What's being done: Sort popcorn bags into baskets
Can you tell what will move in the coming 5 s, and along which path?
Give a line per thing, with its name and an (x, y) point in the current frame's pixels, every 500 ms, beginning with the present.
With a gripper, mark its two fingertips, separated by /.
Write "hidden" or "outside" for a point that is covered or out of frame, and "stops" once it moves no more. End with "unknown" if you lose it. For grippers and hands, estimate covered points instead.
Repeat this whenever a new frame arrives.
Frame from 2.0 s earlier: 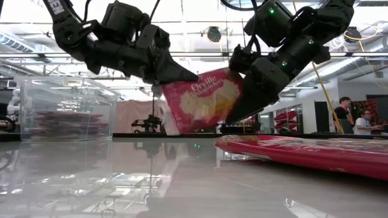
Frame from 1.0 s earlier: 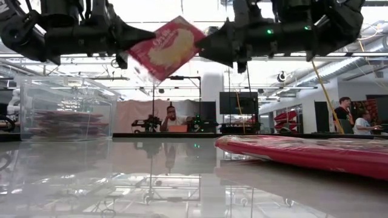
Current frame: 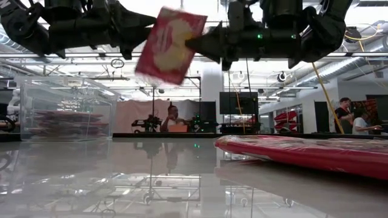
red popcorn bag: (171, 47) (171, 62) (170, 60) (161, 55) (140, 52) (119, 48) (104, 62) (90, 81) (76, 99) (71, 104) (65, 110)
robot's left gripper: (158, 30)/(156, 21) (162, 53)/(159, 43) (163, 60)/(161, 53) (157, 45)/(156, 43) (130, 37)/(130, 36) (113, 44)/(113, 44) (100, 58)/(100, 58) (84, 68)/(85, 68) (81, 76)/(83, 75) (82, 77)/(85, 76) (101, 56)/(101, 53)
robot's right gripper: (185, 44)/(185, 45) (186, 57)/(186, 57) (185, 55)/(186, 55) (185, 49)/(186, 52) (189, 76)/(193, 81) (195, 87)/(197, 90) (200, 91)/(201, 94) (199, 87)/(200, 91) (199, 86)/(200, 90) (199, 86)/(200, 91) (207, 78)/(206, 90)

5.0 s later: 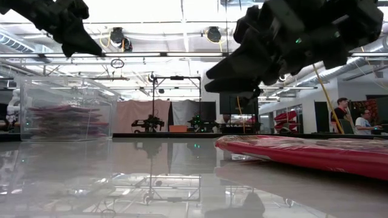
red popcorn bag: (318, 154) (318, 154) (319, 155) (318, 150) (247, 146) (208, 125) (179, 106) (175, 97) (175, 82) (157, 61) (130, 50)
robot's left gripper: (101, 56)/(101, 53) (117, 36)/(115, 31) (131, 38)/(129, 33) (149, 49)/(147, 45) (153, 71)/(152, 67) (155, 97)/(153, 87) (166, 109)/(166, 95) (177, 94)/(177, 93) (175, 76)/(175, 75) (165, 59)/(165, 59) (130, 47)/(130, 46)
robot's right gripper: (207, 78)/(206, 90) (243, 96)/(240, 114) (276, 135)/(263, 150) (259, 157)/(258, 157) (211, 135)/(211, 135) (198, 99)/(198, 99) (188, 70)/(188, 70) (187, 65)/(187, 65) (215, 52)/(216, 56) (233, 69)/(234, 77) (234, 78)/(234, 85)

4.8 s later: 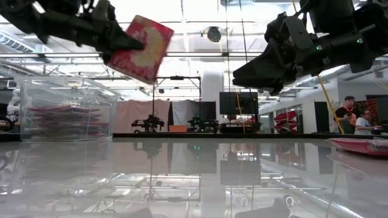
red popcorn bag: (141, 50) (113, 50) (102, 56) (87, 56) (81, 58) (80, 75) (79, 92) (80, 104) (78, 107) stops
robot's left gripper: (144, 49)/(145, 47) (116, 50)/(116, 49) (103, 58)/(104, 57) (86, 63)/(87, 63) (81, 62)/(82, 62) (82, 73)/(83, 73) (72, 84)/(79, 87) (71, 79)/(82, 83) (79, 98)/(83, 99) (73, 98)/(76, 99) (101, 72)/(103, 72)

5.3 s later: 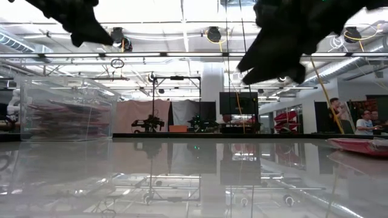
red popcorn bag: (366, 147) (366, 147) (366, 147) (365, 149) (352, 145) (308, 126) (275, 118) (279, 134) (281, 144) (278, 142) (269, 133)
robot's left gripper: (113, 46)/(113, 44) (122, 22)/(120, 18) (134, 41)/(133, 38) (137, 41)/(135, 37) (139, 37)/(137, 33) (149, 46)/(148, 42) (183, 77)/(185, 65) (216, 105)/(224, 89) (203, 91)/(208, 80) (190, 97)/(194, 89) (198, 106)/(204, 98)
robot's right gripper: (239, 70)/(244, 82) (302, 62)/(306, 73) (335, 121)/(334, 120) (356, 153)/(342, 151) (332, 150)/(331, 151) (271, 108)/(271, 108) (238, 67)/(238, 67) (238, 68)/(238, 68) (242, 125)/(246, 126) (238, 150)/(238, 150) (227, 118)/(227, 118)

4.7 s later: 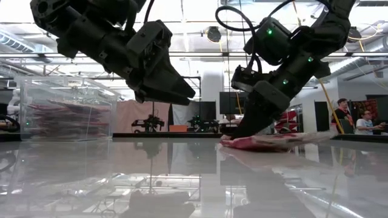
red popcorn bag: (276, 141) (265, 129) (256, 122) (248, 116) (247, 112) (231, 95) (176, 64) (126, 35) (89, 48) (81, 73) (83, 92)
robot's left gripper: (187, 101)/(191, 94) (205, 114)/(213, 106) (218, 125)/(224, 111) (226, 107)/(235, 87) (229, 102)/(231, 100) (224, 83)/(225, 82) (176, 52)/(176, 52) (128, 22)/(128, 21) (92, 41)/(92, 41) (84, 66)/(86, 66) (77, 76)/(80, 76)
robot's right gripper: (236, 146)/(236, 146) (225, 107)/(225, 107) (223, 102)/(223, 102) (220, 85)/(220, 85) (218, 79)/(218, 79) (242, 55)/(244, 59) (250, 61)/(251, 68) (265, 79)/(264, 84) (265, 79)/(264, 83) (263, 76)/(262, 80) (263, 76)/(262, 80)

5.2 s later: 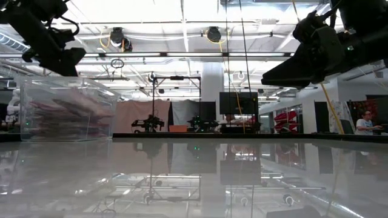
red and white popcorn bag: hidden hidden hidden hidden hidden hidden hidden (27, 149) (35, 150) (44, 151) (44, 151)
robot's left gripper: (71, 78)/(78, 78) (81, 78)/(88, 77) (97, 58)/(99, 54) (83, 13)/(72, 3) (62, 28)/(45, 17) outside outside (0, 106)/outside outside outside outside
robot's right gripper: (263, 76)/(262, 80) (263, 76)/(262, 81) (262, 75)/(262, 81) (261, 68)/(262, 76) (266, 60)/(265, 70) (237, 51)/(237, 63) (221, 32)/(220, 46) (221, 32)/(220, 46) (143, 63)/(146, 71) (115, 121)/(116, 112) (118, 126)/(114, 110)

